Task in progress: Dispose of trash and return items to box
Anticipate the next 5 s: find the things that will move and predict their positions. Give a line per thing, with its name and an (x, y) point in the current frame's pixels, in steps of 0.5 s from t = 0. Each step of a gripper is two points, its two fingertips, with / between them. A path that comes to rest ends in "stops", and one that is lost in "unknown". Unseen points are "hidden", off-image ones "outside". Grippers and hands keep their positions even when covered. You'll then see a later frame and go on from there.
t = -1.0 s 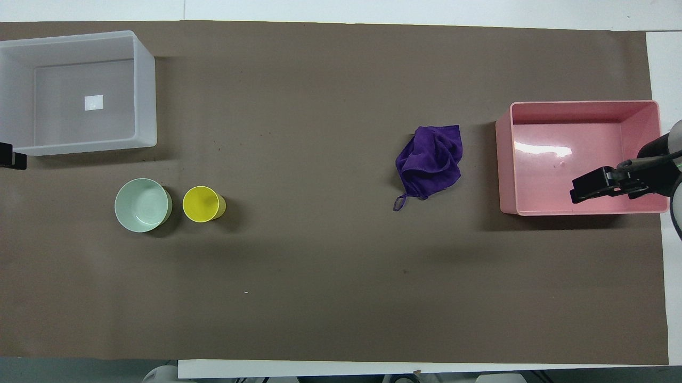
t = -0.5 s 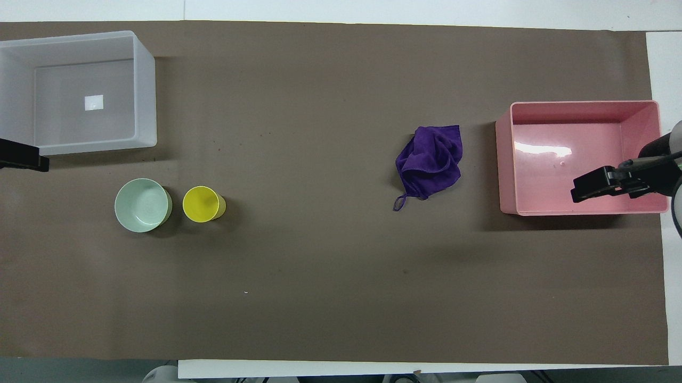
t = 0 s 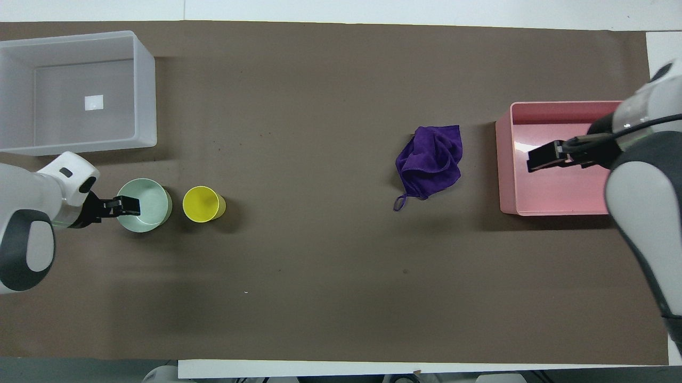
pale green bowl: (143, 205) (153, 205) (123, 187) (86, 102) (97, 86) (104, 92) stops
yellow cup: (204, 204) (204, 204) (204, 204) (204, 204) (204, 204) (204, 204) (204, 204) (204, 204) (206, 204) (203, 192) (117, 96)
purple cloth: (429, 163) (429, 163) (430, 163) (436, 161) (472, 162) (540, 164) (602, 167) (589, 171) (570, 171) (549, 175) (549, 176)
robot's left gripper: (136, 209)/(99, 217) (140, 212)/(135, 213) (94, 192)/(91, 192) (44, 107)/(40, 108) (82, 91)/(79, 92) (90, 96)/(70, 99) (102, 114)/(54, 120) (196, 193)/(157, 198) (195, 203)/(170, 208) (186, 194)/(184, 195) (92, 103)/(90, 104)
robot's right gripper: (579, 163)/(531, 166) (467, 142)/(427, 148) (432, 152)/(406, 157) (432, 154)/(429, 155) (483, 156)/(480, 157) (551, 161)/(548, 161) (624, 166)/(621, 166) (605, 168)/(601, 168) (577, 170)/(571, 170) (595, 161)/(557, 163) (581, 162)/(535, 170)

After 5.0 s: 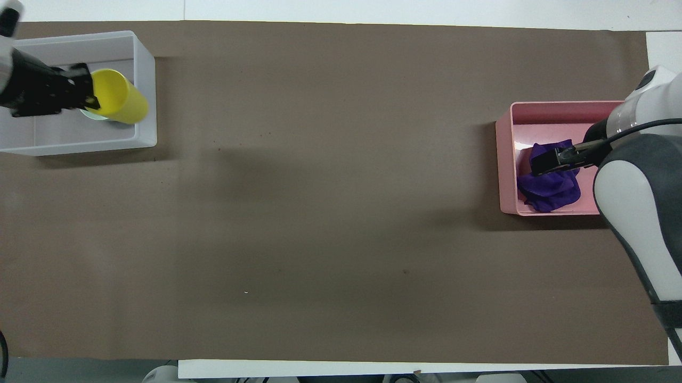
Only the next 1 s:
yellow cup: (117, 96) (97, 86) (100, 94)
robot's left gripper: (96, 105)/(94, 107) (58, 83)/(57, 84) (89, 106)/(84, 109)
robot's right gripper: (581, 162)/(535, 170) (613, 178)/(560, 186) (627, 181)/(572, 189)

